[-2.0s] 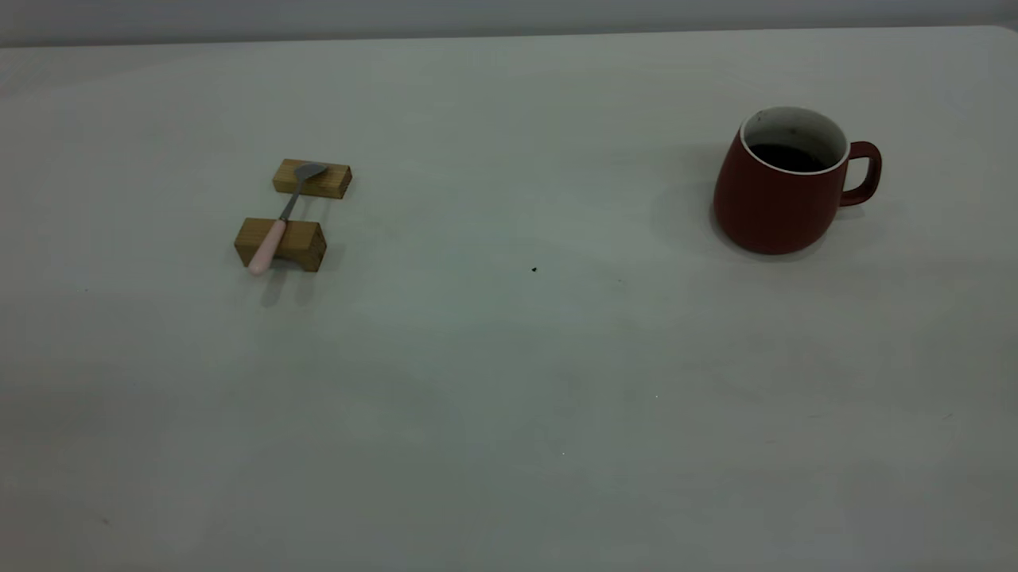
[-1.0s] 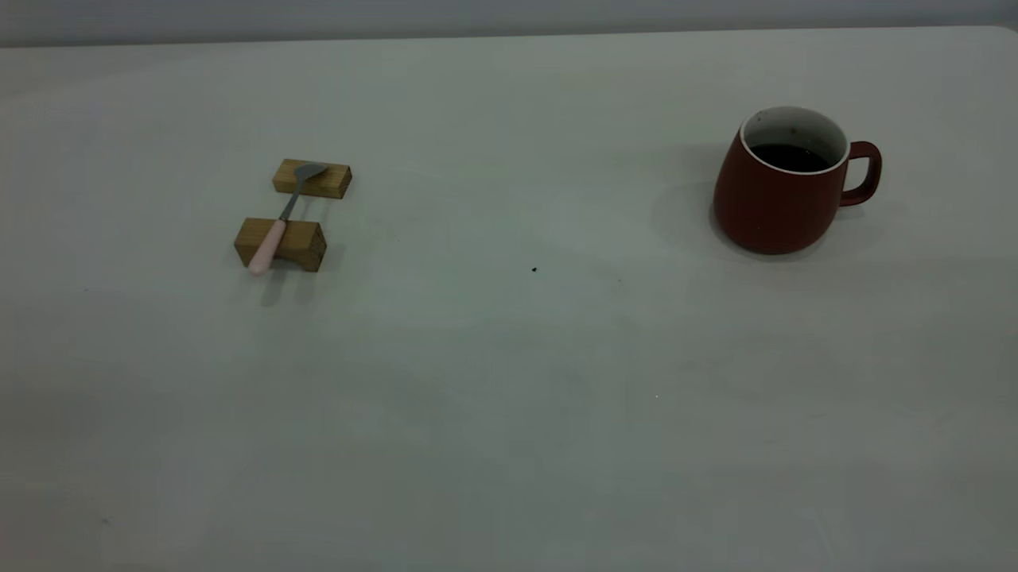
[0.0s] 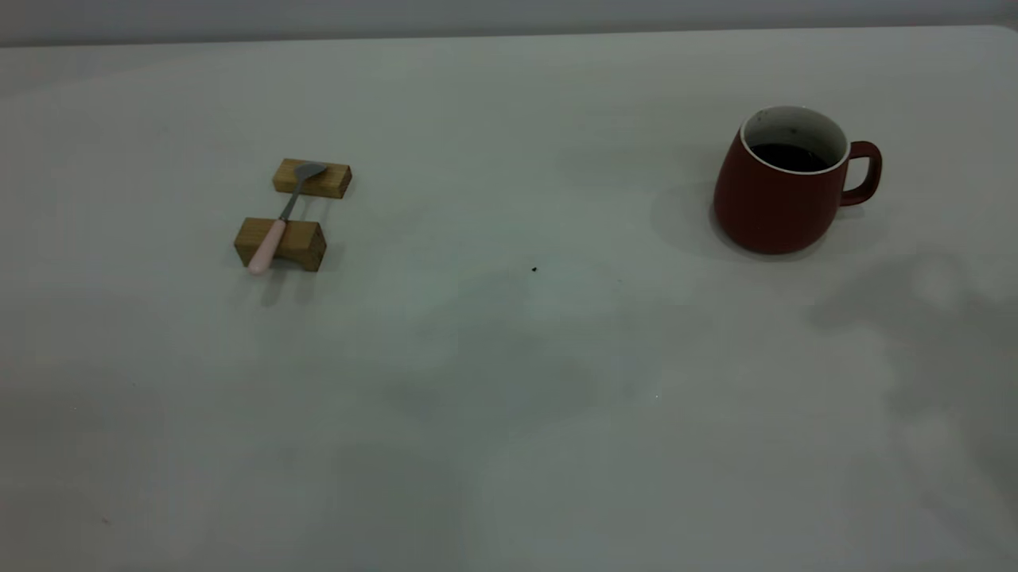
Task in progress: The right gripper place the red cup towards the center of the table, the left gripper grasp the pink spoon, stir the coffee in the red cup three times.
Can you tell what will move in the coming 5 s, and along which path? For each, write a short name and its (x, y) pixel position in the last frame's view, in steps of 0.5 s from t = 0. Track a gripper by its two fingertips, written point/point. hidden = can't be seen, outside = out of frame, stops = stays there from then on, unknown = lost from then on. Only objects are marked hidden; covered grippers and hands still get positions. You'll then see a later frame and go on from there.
red cup: (787, 180) (787, 180) (787, 180) (771, 180) (705, 181) (622, 186) (583, 189) (549, 192) stops
robot's right gripper: outside (914, 112)/(939, 63) (889, 153)/(899, 103) (856, 181)/(856, 132) (767, 197)/(765, 149) (646, 200)/(653, 150) (586, 201)/(602, 154) (576, 152)/(607, 117) outside outside outside

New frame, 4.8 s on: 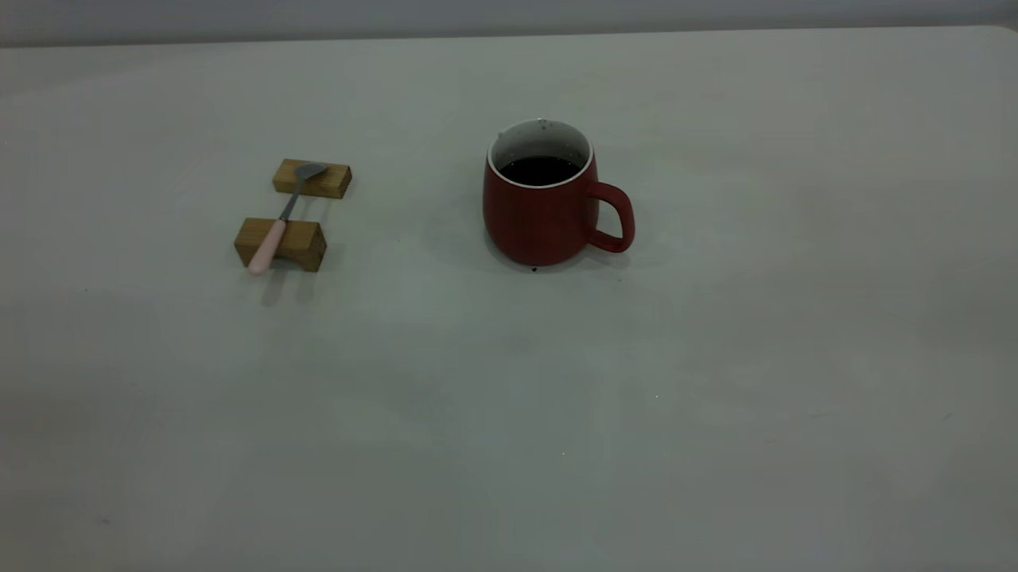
robot's left gripper: outside outside outside outside outside outside outside/(9, 69) (126, 198)/(214, 189) (207, 261)/(283, 257) (232, 281)/(291, 279) (256, 266)/(275, 265)

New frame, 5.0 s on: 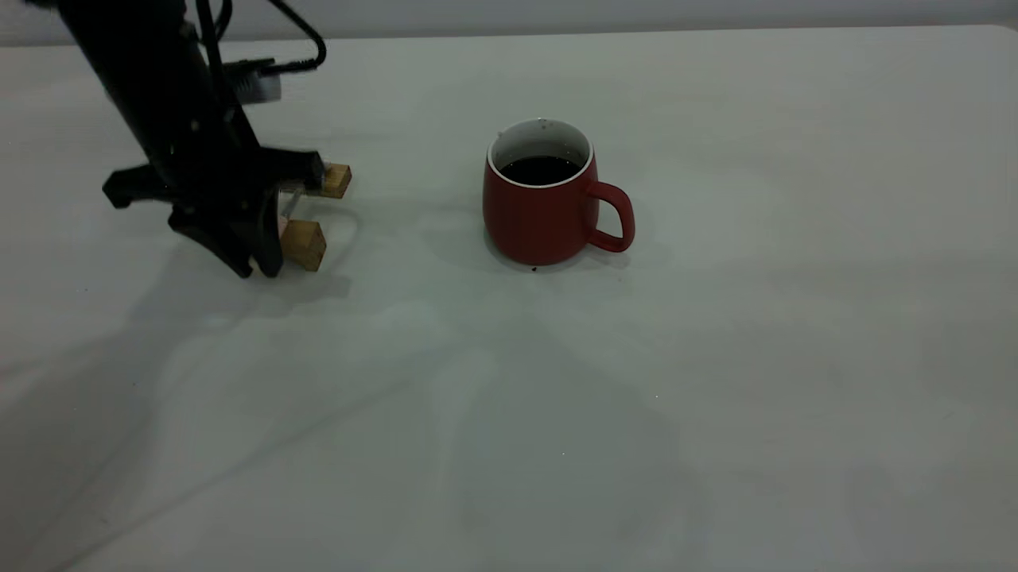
pink-handled spoon: (283, 219) (347, 87) (490, 53) (545, 116) (544, 131) (542, 143) (538, 149) (542, 153) (555, 159) (540, 166) (540, 167)
robot's left gripper: (256, 266)/(275, 265) (372, 65)/(389, 50) outside (592, 30)/(590, 19) (592, 46)/(589, 33) (590, 87)/(589, 77) (600, 67)/(599, 57) (584, 72)/(584, 58) (569, 90)/(570, 77) (600, 113)/(602, 99) (581, 126)/(584, 104)

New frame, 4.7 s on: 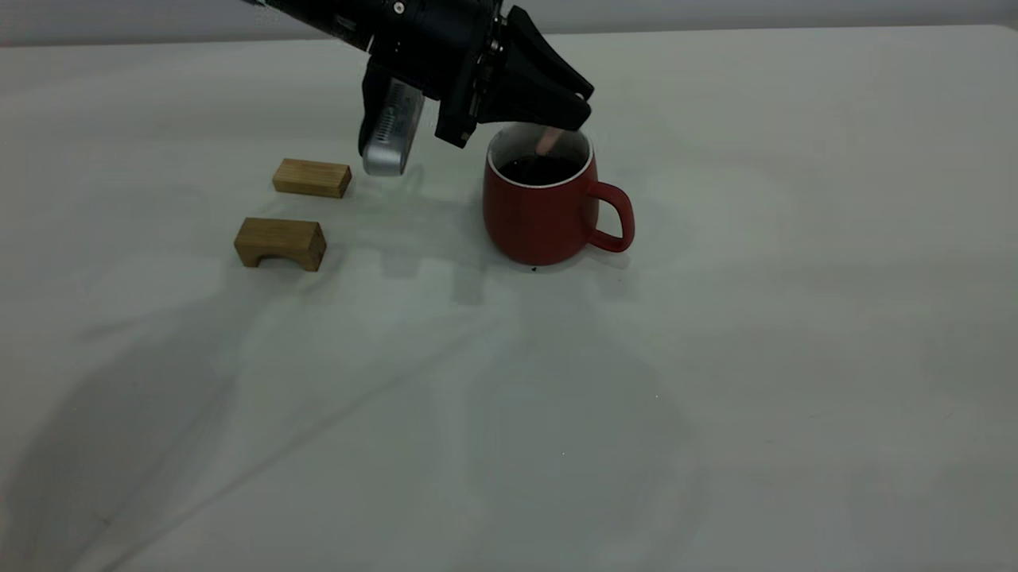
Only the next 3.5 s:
pink-handled spoon: (533, 168) (547, 167) (560, 165) stops
robot's left gripper: (584, 124)/(586, 109) (578, 136)/(585, 102) (366, 55)/(416, 26) outside outside outside outside outside

